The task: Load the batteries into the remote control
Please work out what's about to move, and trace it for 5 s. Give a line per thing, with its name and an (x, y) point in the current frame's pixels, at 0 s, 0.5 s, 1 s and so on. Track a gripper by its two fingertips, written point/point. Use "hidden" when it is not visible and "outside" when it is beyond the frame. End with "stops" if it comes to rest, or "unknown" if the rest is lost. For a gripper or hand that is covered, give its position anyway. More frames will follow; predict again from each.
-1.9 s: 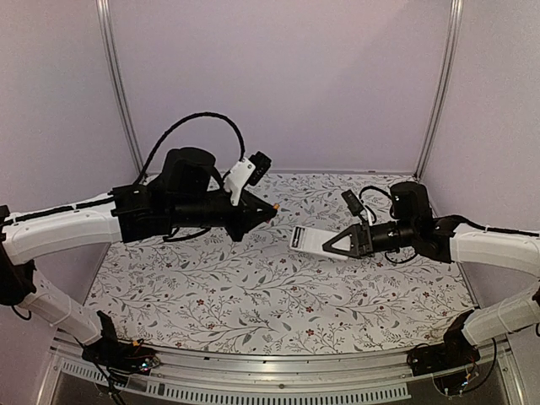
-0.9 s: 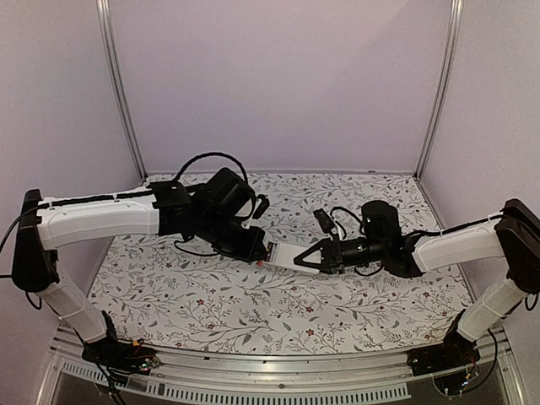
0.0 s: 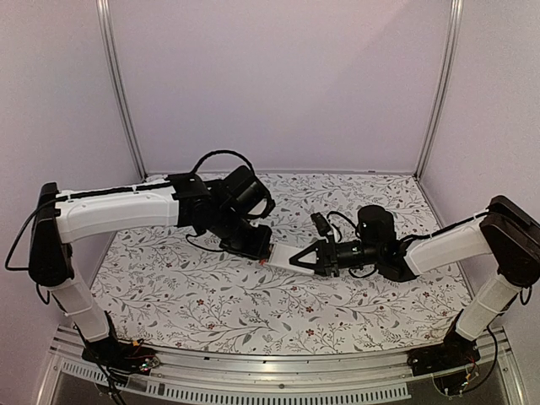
white remote control: (290, 259) (289, 260) (287, 259) (286, 258) (285, 257) (287, 254) (288, 257) (288, 265) (288, 277) (288, 282) (287, 285)
orange battery: (266, 256) (265, 256) (264, 255) (263, 254) (263, 253) (264, 251) (264, 256) (262, 267) (262, 282) (262, 288) (261, 291)
robot's left gripper: (265, 255)/(267, 255) (264, 255)/(267, 256) (264, 255)/(270, 256) (261, 251)/(271, 253) (260, 240)/(273, 243) (222, 217)/(250, 233) (241, 241)/(250, 263) (246, 248)/(251, 277) (256, 264)/(253, 300) (265, 270)/(262, 306) (265, 277)/(261, 310)
robot's right gripper: (291, 262)/(292, 264) (289, 262)/(290, 265) (289, 262)/(290, 264) (288, 262)/(289, 264) (287, 261)/(288, 263) (291, 258)/(291, 260) (294, 260)/(294, 262) (294, 269)/(293, 271) (293, 282)/(293, 283) (293, 287)/(293, 289) (293, 290)/(293, 291)

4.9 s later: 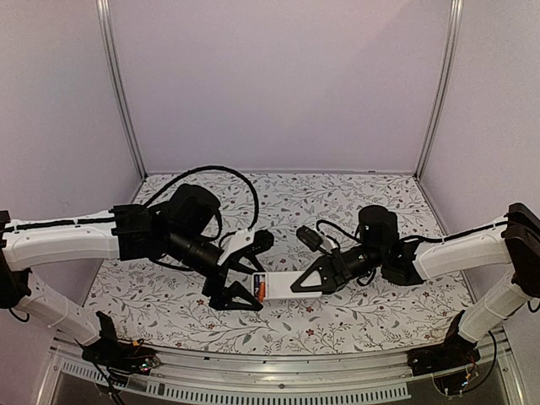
white remote control: (287, 285) (286, 286) (286, 288) (289, 287) (293, 287) (296, 287) (299, 284) (298, 279) (297, 275) stops
orange battery: (262, 291) (261, 291) (261, 289) (264, 287) (267, 286) (270, 285) (272, 282) (270, 277) (269, 273) stops
robot's left gripper: (265, 276)/(261, 309) (265, 279)/(262, 308) (265, 281)/(263, 305) (267, 284)/(266, 301) (270, 284)/(268, 300) (274, 283)/(274, 296) (277, 284)/(277, 299) (278, 286)/(278, 296) (277, 284)/(276, 292) (276, 278)/(275, 290) (269, 273)/(267, 291)
robot's right gripper: (293, 290)/(293, 291) (292, 291)/(292, 292) (292, 292)/(291, 293) (293, 293)/(293, 294) (297, 293)/(297, 294) (301, 292)/(301, 293) (303, 289)/(303, 290) (304, 284)/(303, 285) (302, 281)/(302, 281) stops

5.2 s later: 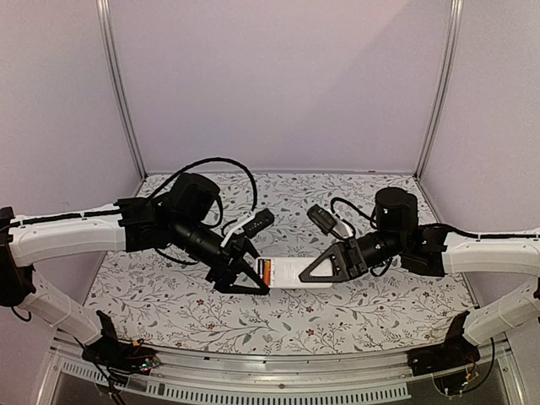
white remote control: (294, 273) (296, 266) (297, 266) (295, 269) (295, 271) (296, 271) (298, 275) (299, 277) (296, 282) (299, 276) (306, 261)
orange battery: (267, 272) (269, 264) (270, 264) (269, 268) (270, 271) (271, 271) (271, 275) (272, 279) (271, 286) (272, 287) hidden
robot's left gripper: (269, 273)/(267, 291) (276, 278)/(275, 284) (277, 271)/(275, 279) (272, 262)/(270, 272) (270, 265)/(270, 273) (272, 274)/(272, 279) (272, 267)/(273, 277) (264, 249)/(268, 275) (280, 260)/(285, 308) (285, 270)/(287, 297) (288, 253)/(298, 276)
robot's right gripper: (301, 279)/(301, 279) (301, 274)/(301, 275) (304, 271)/(304, 271) (302, 277)/(302, 277) (302, 276)/(302, 277) (303, 276)/(303, 277) (304, 279)/(304, 279) (306, 283)/(306, 283) (302, 285)/(302, 286) (300, 285)/(301, 287) (303, 259)/(307, 263)

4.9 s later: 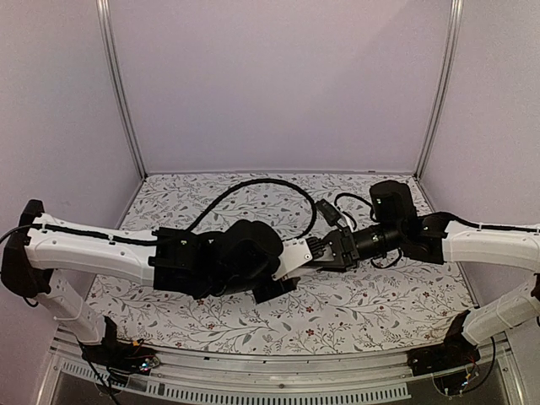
white remote control: (305, 263) (311, 247) (313, 242) (315, 246) (321, 244) (328, 265) (313, 276) (310, 281) (317, 286) stops
orange battery: hidden (292, 260) (295, 257) (298, 262) (305, 259) (316, 277) (302, 286) (297, 287) (301, 287) stops
robot's left gripper: (287, 254)/(297, 278) (293, 243)/(308, 263) (271, 222)/(294, 249) (282, 248)/(292, 260) (268, 233)/(287, 249) (255, 223)/(273, 232) (245, 223)/(261, 229) (251, 235)/(264, 240) (259, 237)/(270, 241) (261, 239)/(270, 243) (266, 244)/(271, 247)
robot's right gripper: (303, 261)/(307, 265) (302, 239)/(304, 241) (310, 236)/(310, 238) (311, 240)/(312, 242) (322, 230)/(322, 232) (332, 250)/(334, 252) (309, 271)/(311, 272) (304, 268)/(315, 277) (315, 281)/(329, 290) (330, 290)/(355, 295) (346, 283)/(369, 287)

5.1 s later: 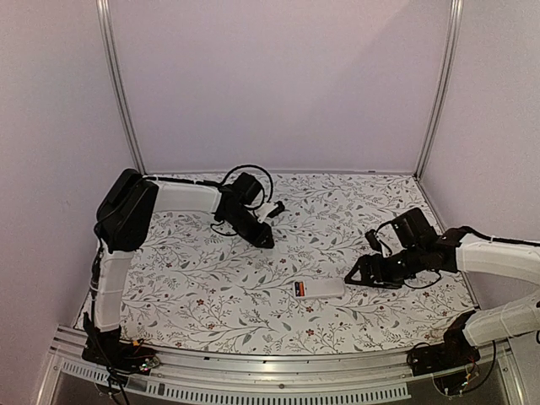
white battery cover: (271, 252) (276, 240) (293, 227) (309, 221) (313, 222) (318, 225) (313, 251) hidden hidden hidden (272, 273)
robot's left gripper: (269, 244)/(272, 246) (268, 246)/(268, 246) (298, 215)/(298, 215) (307, 214)/(307, 214) (308, 214)/(308, 214) (276, 205)/(297, 224) (261, 230)/(264, 243) (276, 269)/(278, 281) (290, 280)/(291, 290) (294, 285)/(295, 291) (294, 284)/(294, 291)
robot's right gripper: (346, 280)/(369, 283) (339, 255)/(354, 259) (320, 224)/(328, 231) (314, 228)/(320, 232) (313, 225)/(315, 226) (322, 230)/(322, 230) (313, 267)/(313, 267) (305, 274)/(305, 274) (300, 281)/(300, 280) (300, 280)/(300, 280) (299, 291)/(301, 260)

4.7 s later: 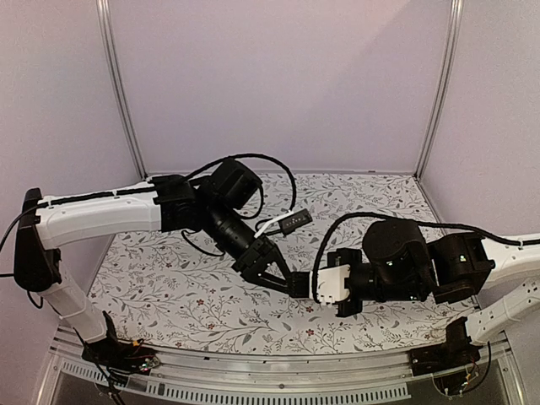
white battery cover: hidden (272, 273) (278, 270) (289, 280) (299, 289) (299, 288) (298, 288) (297, 289) (299, 288) (294, 288) (291, 288)
robot's left gripper: (293, 286)/(294, 292) (288, 272)/(290, 283) (273, 263)/(278, 282) (288, 279)/(289, 298) (295, 278)/(295, 296) (297, 278)/(297, 295) (295, 278)/(296, 295) (293, 280)/(293, 297) stops
robot's right gripper: (300, 281)/(300, 280) (305, 294)/(315, 242) (349, 233)/(377, 217) (333, 260)/(349, 261) (323, 266)/(328, 269) (313, 268)/(315, 271) (309, 275)/(310, 277) (308, 278)/(309, 279) (307, 279)/(308, 280) (303, 278)/(305, 279) (300, 279)/(301, 281)

